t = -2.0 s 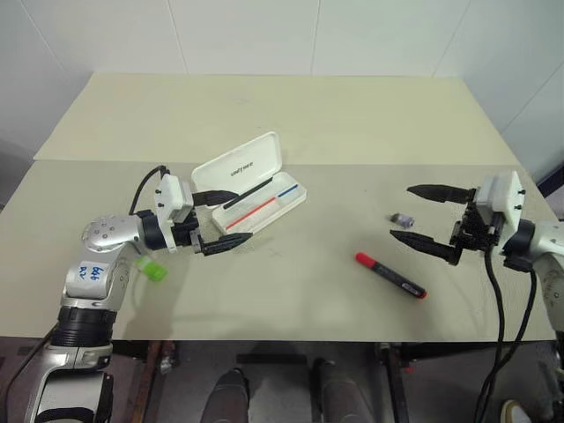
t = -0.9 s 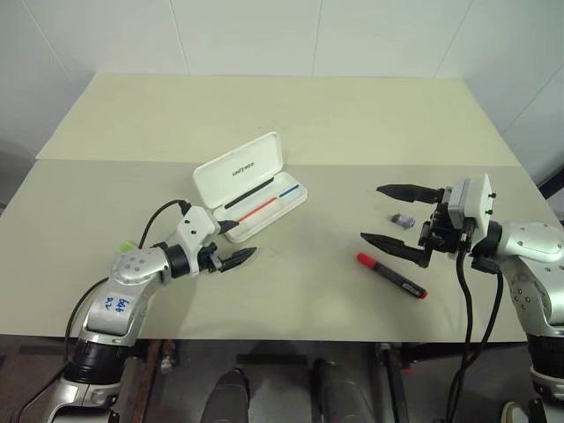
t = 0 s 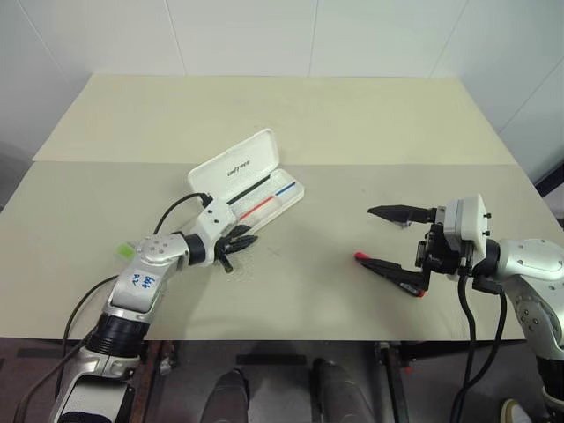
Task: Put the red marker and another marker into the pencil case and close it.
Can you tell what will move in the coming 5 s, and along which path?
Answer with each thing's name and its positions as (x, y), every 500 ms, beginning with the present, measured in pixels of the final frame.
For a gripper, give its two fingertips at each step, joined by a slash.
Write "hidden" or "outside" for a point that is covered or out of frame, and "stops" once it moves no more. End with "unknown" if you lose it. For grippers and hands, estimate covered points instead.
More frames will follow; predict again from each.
white pencil case: (247, 184) (259, 210) (266, 232) (267, 227) (268, 225) (265, 225) (265, 225) (265, 225) (265, 225) (260, 226) (260, 226)
black marker with red cap: (390, 275) (390, 275) (390, 275) (390, 275) (390, 275) (390, 275) (390, 274) (388, 273) (390, 269) (365, 253) (305, 236)
left gripper: (251, 227)/(258, 237) (250, 251)/(252, 256) (243, 272)/(244, 277) (245, 267)/(246, 272) (248, 262)/(249, 269) (246, 249)/(248, 272) (223, 230)/(230, 280) (204, 225)/(213, 272) (198, 216)/(209, 263) (185, 214)/(196, 261) (179, 216)/(191, 262)
right gripper: (368, 211)/(355, 258) (369, 208)/(357, 255) (367, 205)/(355, 251) (366, 206)/(354, 253) (366, 210)/(354, 256) (370, 214)/(358, 258) (392, 235)/(377, 272) (412, 259)/(396, 288) (405, 269)/(397, 280) (380, 255)/(375, 266) (322, 231)/(322, 244)

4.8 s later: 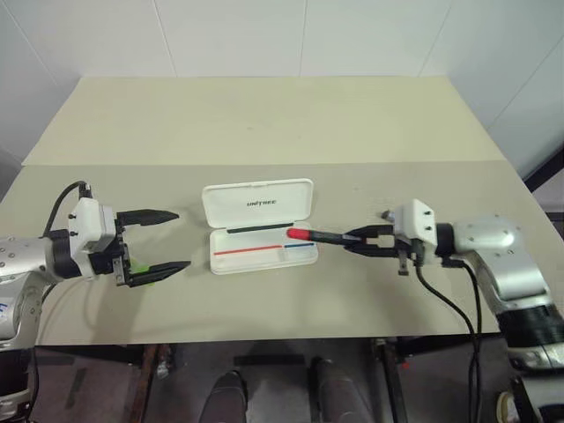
black marker with red cap: (326, 237) (272, 235) (268, 234) (263, 232) (261, 231) (263, 231) stops
green highlighter: (133, 266) (130, 268) (130, 268) (130, 268) (131, 267) (134, 266) (136, 264) (136, 264) (139, 259) (150, 221) (186, 204)
left gripper: (180, 216)/(191, 263) (178, 216)/(191, 262) (184, 213)/(198, 259) (190, 211)/(204, 257) (177, 222)/(199, 256) (139, 244)/(176, 256) (107, 263)/(156, 257) (113, 261)/(161, 256) (129, 262)/(151, 258) (141, 224)/(160, 225) (176, 203)/(195, 212)
right gripper: (345, 234)/(344, 248) (289, 227)/(289, 239) (278, 218)/(281, 245) (268, 209)/(274, 251) (284, 208)/(288, 257) (305, 201)/(306, 248) (322, 195)/(321, 241) (322, 193)/(321, 241) (323, 190)/(321, 239) (327, 193)/(322, 240) (342, 194)/(333, 238)

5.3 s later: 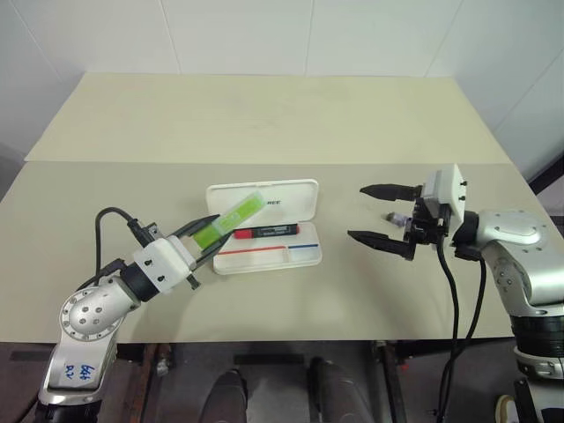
green highlighter: (228, 220) (252, 248) (247, 249) (251, 253) (254, 254) (254, 257) stops
left gripper: (220, 214)/(234, 231) (247, 241)/(249, 261) (241, 241)/(242, 259) (247, 245)/(247, 262) (250, 246)/(250, 263) (249, 241)/(250, 268) (249, 230)/(251, 271) (248, 216)/(253, 256) (249, 221)/(252, 263) (248, 217)/(250, 262) (248, 208)/(250, 257)
right gripper: (360, 190)/(347, 232) (370, 192)/(354, 234) (373, 196)/(354, 237) (374, 196)/(354, 236) (374, 196)/(353, 236) (374, 194)/(353, 235) (373, 191)/(351, 232) (372, 189)/(351, 231) (374, 190)/(353, 230) (382, 191)/(362, 228) (393, 193)/(375, 226)

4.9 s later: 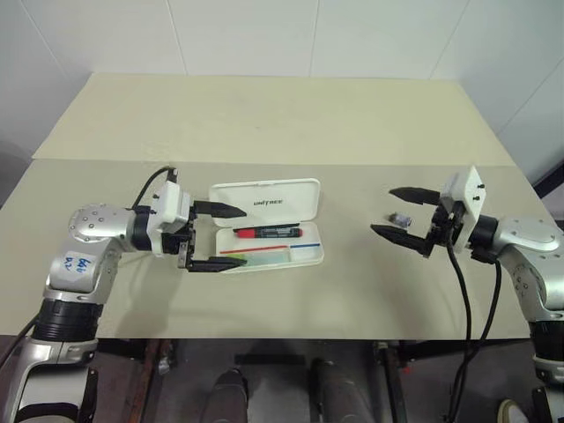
white pencil case: (265, 226) (256, 226) (253, 227) (253, 227) (253, 227) (253, 227) (253, 227) (253, 227) (253, 227) (253, 227) (258, 226)
black marker with red cap: (269, 234) (261, 234) (257, 234) (257, 234) (257, 234) (257, 234) (257, 234) (257, 234) (257, 234) (257, 234) (263, 234)
small purple eraser: (398, 219) (390, 216) (386, 213) (374, 216) (323, 228) (289, 250) (290, 252) (291, 253) (292, 254) stops
left gripper: (247, 214)/(248, 262) (255, 184)/(257, 237) (256, 180)/(264, 232) (250, 183)/(258, 235) (216, 208)/(224, 256) (215, 211)/(224, 257) (217, 209)/(227, 256) (215, 211)/(224, 251) (212, 214)/(220, 247) (211, 220)/(215, 238) (186, 148)/(189, 152)
right gripper: (389, 191)/(370, 226) (412, 198)/(395, 224) (393, 206)/(377, 227) (377, 213)/(371, 221) (323, 223)/(322, 234) (289, 244)/(288, 256) (290, 246)/(289, 257) (310, 228)/(306, 250) (333, 205)/(326, 240) (352, 186)/(344, 232) (347, 189)/(338, 234)

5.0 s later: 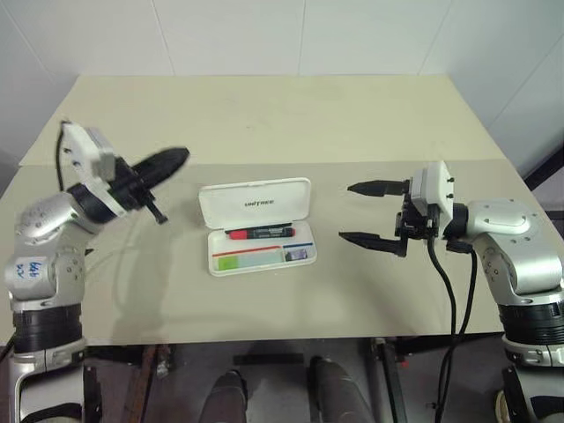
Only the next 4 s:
white pencil case: (258, 226) (258, 226) (260, 236) (262, 246) stops
left gripper: (186, 148)/(189, 152) (192, 175)/(194, 179) (212, 207)/(214, 211) (232, 239)/(233, 244) (243, 248)/(243, 252) (250, 254)/(250, 258) (250, 245)/(250, 249) (222, 211)/(229, 232) (200, 188)/(216, 232)
right gripper: (347, 189)/(338, 234) (348, 188)/(337, 232) (348, 188)/(337, 233) (348, 189)/(336, 233) (347, 191)/(334, 235) (347, 190)/(332, 233) (345, 189)/(330, 233) (363, 187)/(348, 231) (388, 188)/(374, 231)

